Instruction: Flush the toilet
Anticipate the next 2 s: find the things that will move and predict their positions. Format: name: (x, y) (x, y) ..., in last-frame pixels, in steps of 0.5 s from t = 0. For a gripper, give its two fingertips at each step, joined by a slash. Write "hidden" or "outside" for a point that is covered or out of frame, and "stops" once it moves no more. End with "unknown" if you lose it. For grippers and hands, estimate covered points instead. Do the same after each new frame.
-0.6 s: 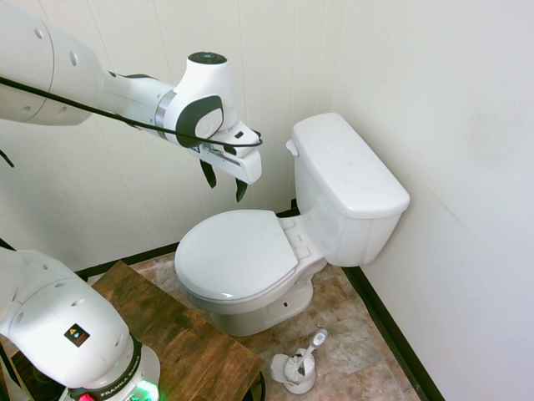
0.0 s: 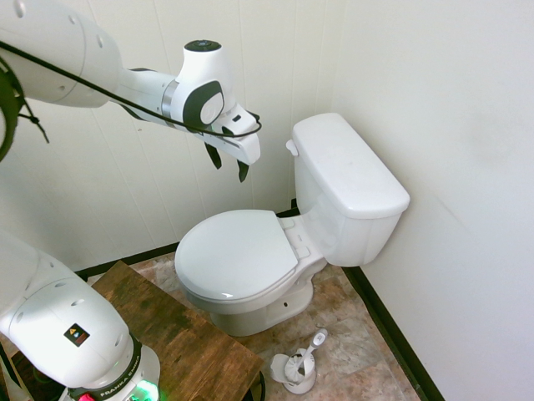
robot gripper: (219, 169)/(241, 182) (243, 151)/(263, 164) (268, 133)/(284, 146) (281, 127)/(293, 137) (287, 134)/(292, 138)

